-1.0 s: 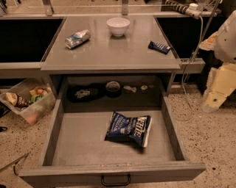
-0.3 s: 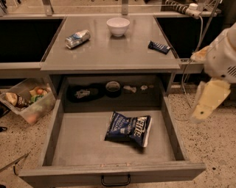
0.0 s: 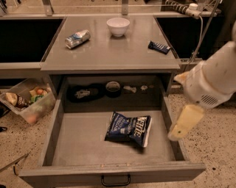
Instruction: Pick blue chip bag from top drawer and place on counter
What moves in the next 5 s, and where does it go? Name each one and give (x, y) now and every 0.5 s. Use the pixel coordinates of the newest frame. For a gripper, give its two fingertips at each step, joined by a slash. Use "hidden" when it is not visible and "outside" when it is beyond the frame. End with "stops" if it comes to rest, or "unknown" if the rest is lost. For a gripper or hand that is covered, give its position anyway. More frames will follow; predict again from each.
robot gripper: (172, 137)/(175, 78) (149, 145)/(156, 93) (140, 146)/(150, 97) (137, 144)/(149, 98) (132, 144)/(147, 101) (127, 147)/(142, 108) (120, 149)/(135, 112) (112, 151)/(127, 114) (109, 148)/(122, 116) (110, 140)/(118, 121) (111, 134)/(117, 122)

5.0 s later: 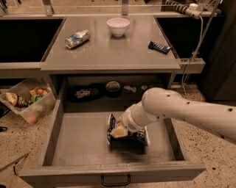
blue chip bag: (128, 130) (124, 111) (116, 87) (106, 66) (103, 56) (104, 50) (109, 40) (117, 30) (122, 36) (121, 41) (120, 46)
robot gripper: (111, 134)/(117, 122) (107, 111)/(112, 101) (98, 86)/(103, 74) (88, 63)/(94, 51) (85, 53)/(91, 41) (87, 47)/(92, 35) (92, 37)/(97, 26) (100, 26)/(105, 17) (106, 33)/(111, 24) (105, 38)/(110, 30) (104, 43)/(110, 35)

